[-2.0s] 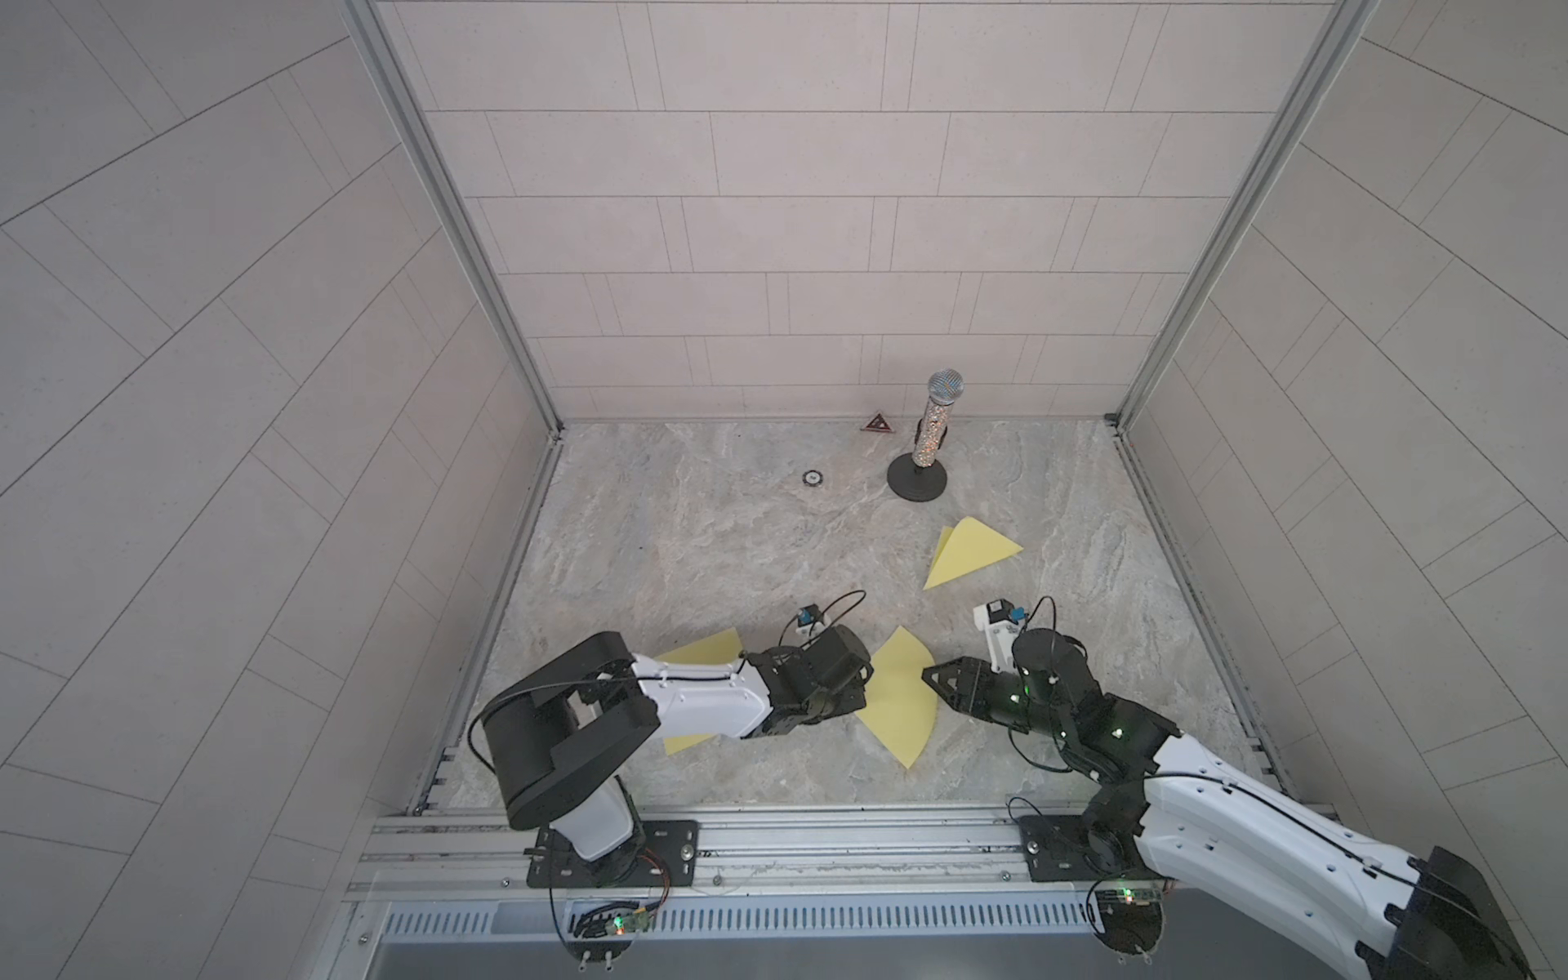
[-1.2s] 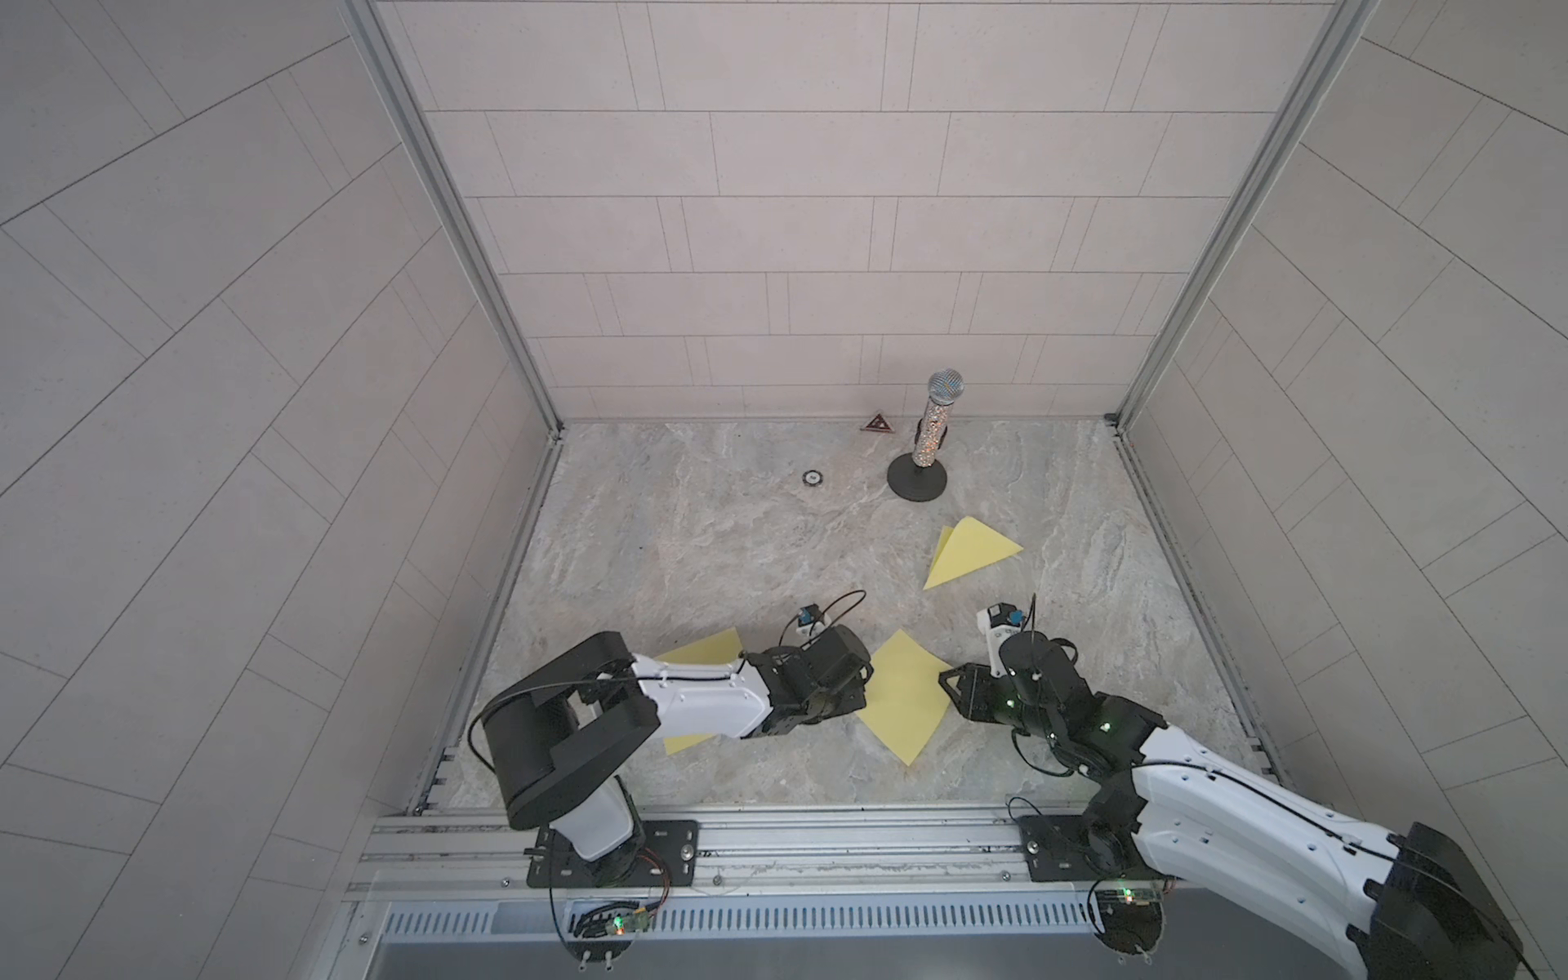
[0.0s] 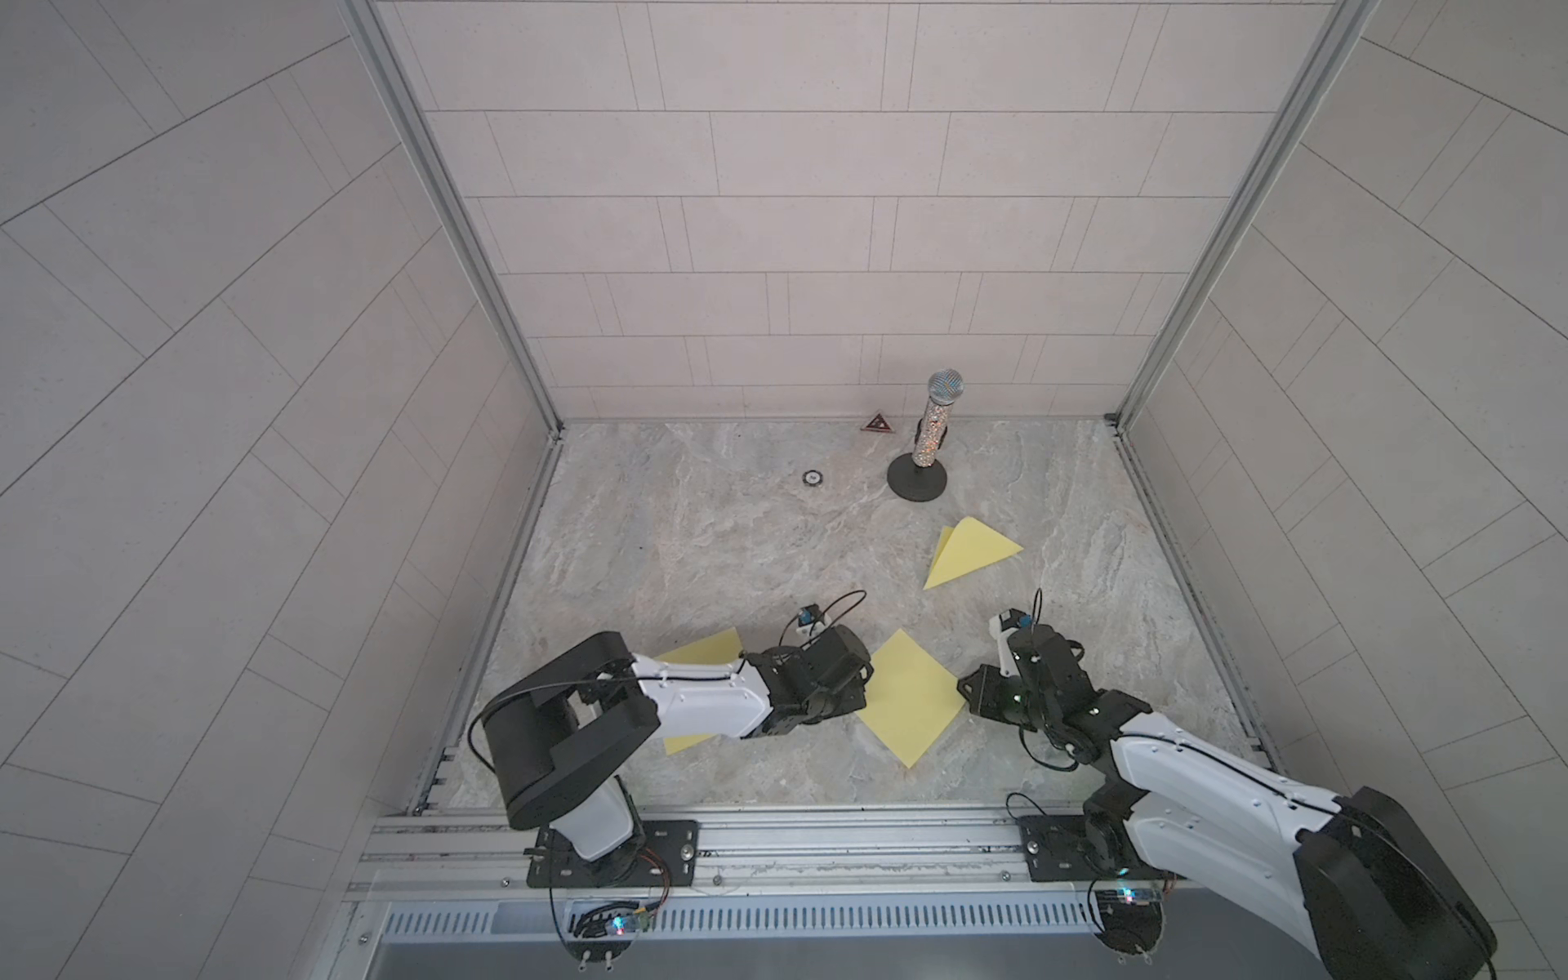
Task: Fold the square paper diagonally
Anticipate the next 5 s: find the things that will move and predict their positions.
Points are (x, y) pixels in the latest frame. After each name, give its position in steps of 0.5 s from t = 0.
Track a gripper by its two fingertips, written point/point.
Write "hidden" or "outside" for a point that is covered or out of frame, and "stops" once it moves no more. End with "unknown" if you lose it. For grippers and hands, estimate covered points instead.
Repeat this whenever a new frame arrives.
right gripper: (958, 681)/(960, 688) (960, 679)/(963, 686) (960, 681)/(963, 688) (952, 685)/(955, 693) (943, 687)/(945, 695) (928, 683)/(931, 690) (913, 678)/(916, 685) (900, 674)/(902, 681) (891, 672)/(894, 680) (888, 672)/(890, 679) (905, 674)/(907, 681)

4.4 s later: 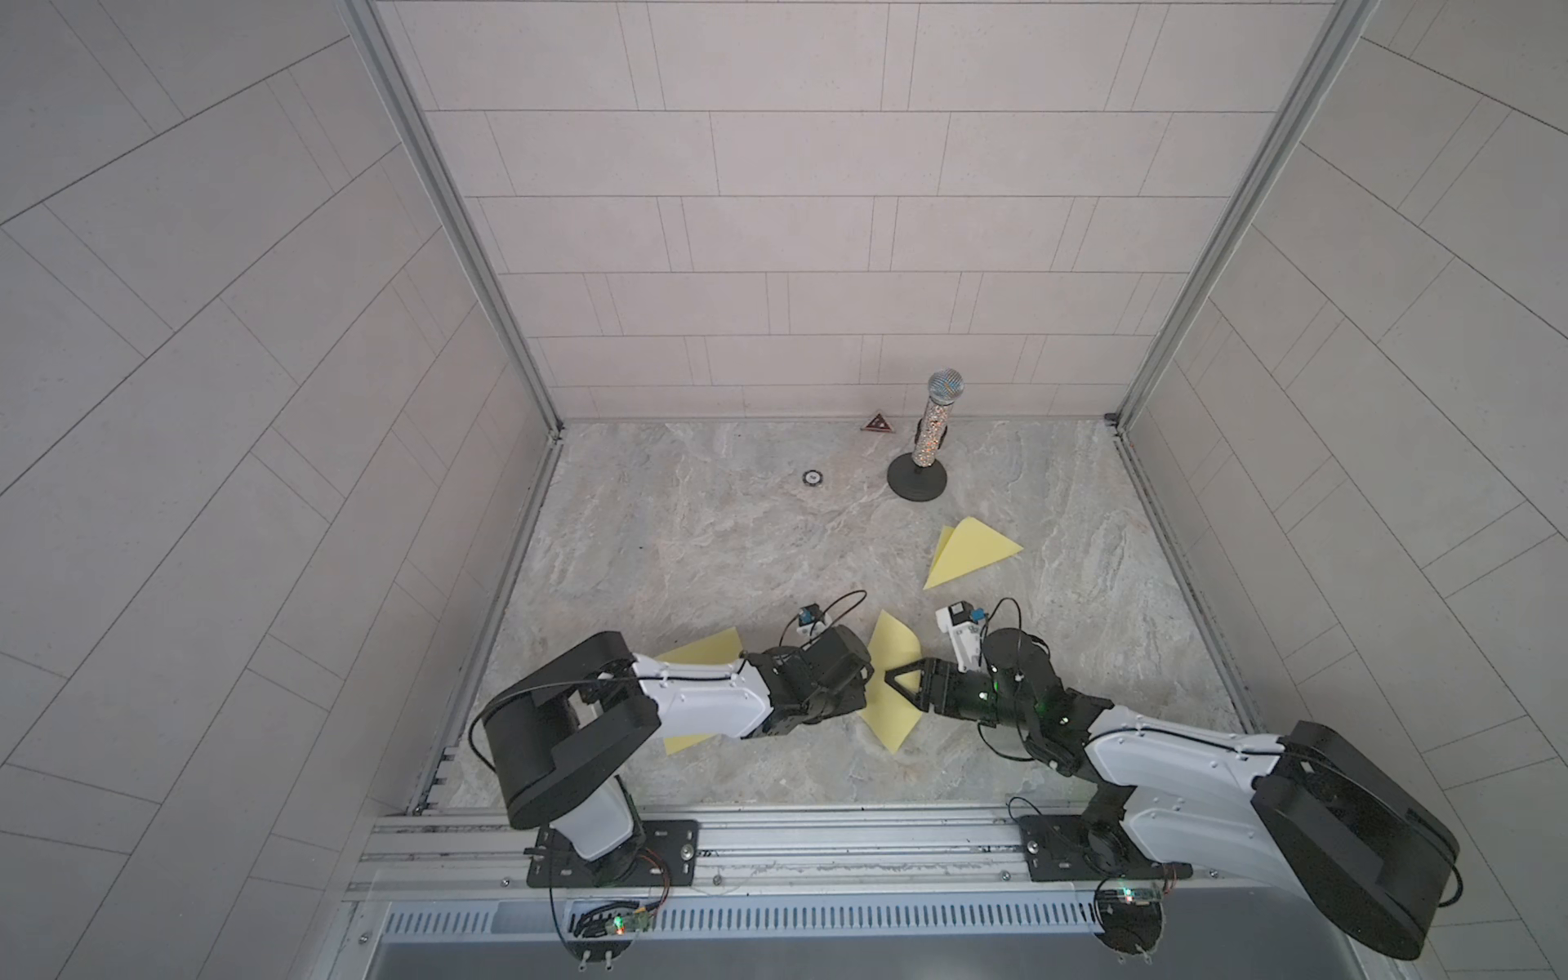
right gripper: (885, 671)/(887, 679) (901, 674)/(904, 681) (918, 676)/(920, 683) (937, 668)/(939, 676) (947, 668)/(949, 676) (952, 671)/(954, 679) (952, 674)/(954, 681) (932, 672)/(934, 681) (912, 671)/(914, 681) (885, 675)/(888, 685) (882, 680)/(885, 690)

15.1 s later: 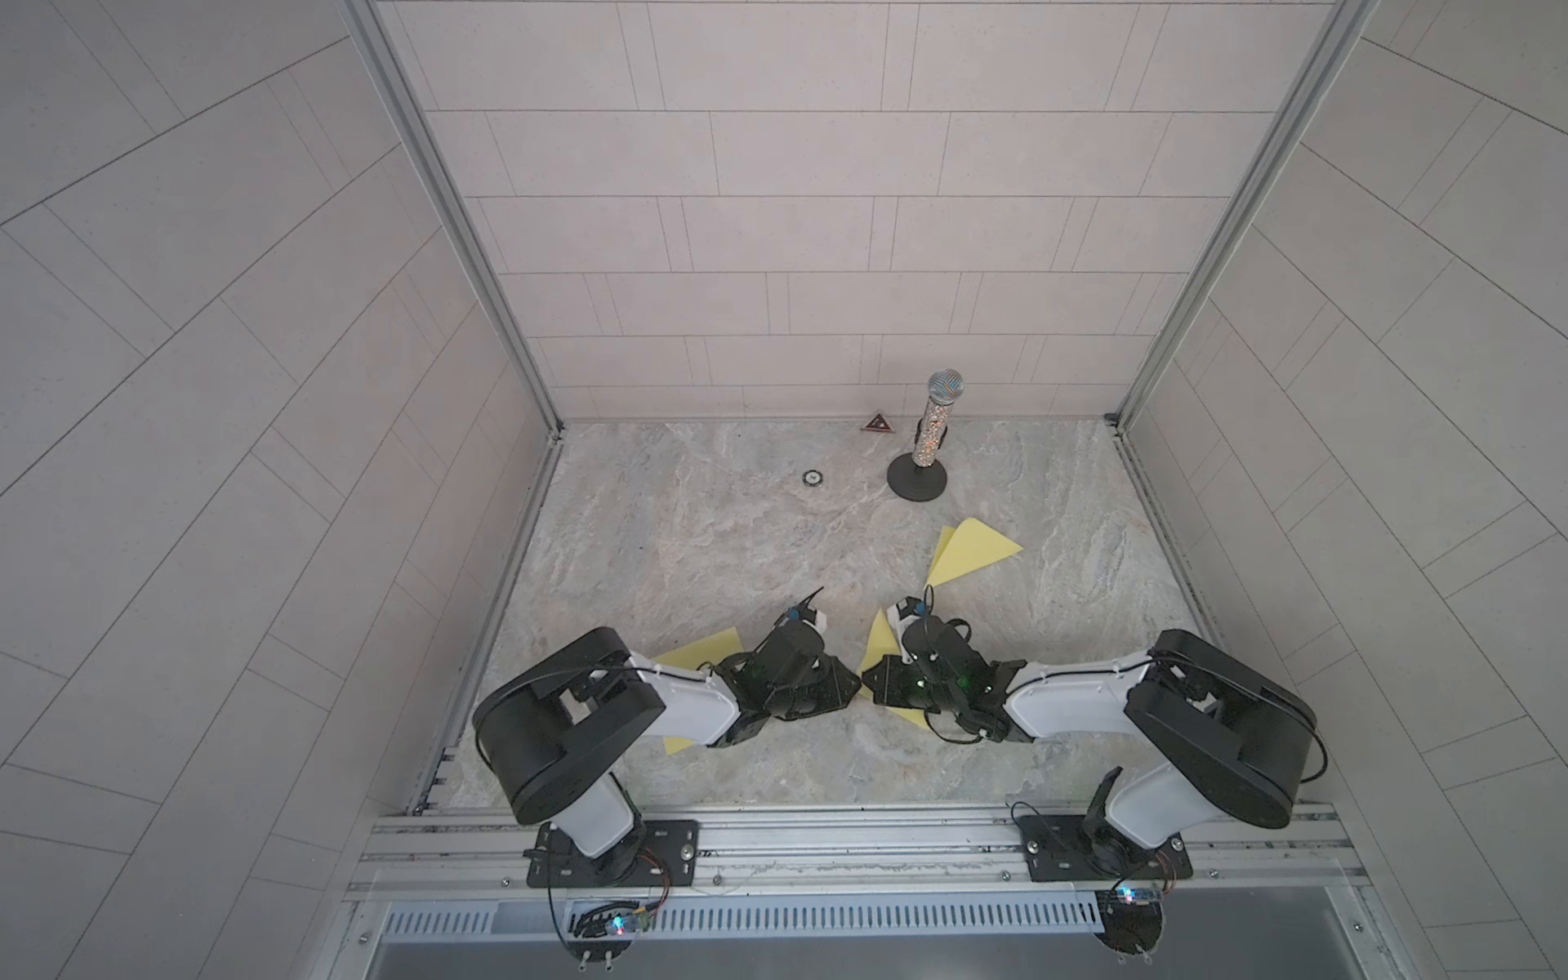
right gripper: (860, 674)/(862, 684) (860, 674)/(862, 684) (860, 674)/(862, 684) (860, 674)/(862, 684) (866, 671)/(868, 680) (881, 663)/(883, 672) stops

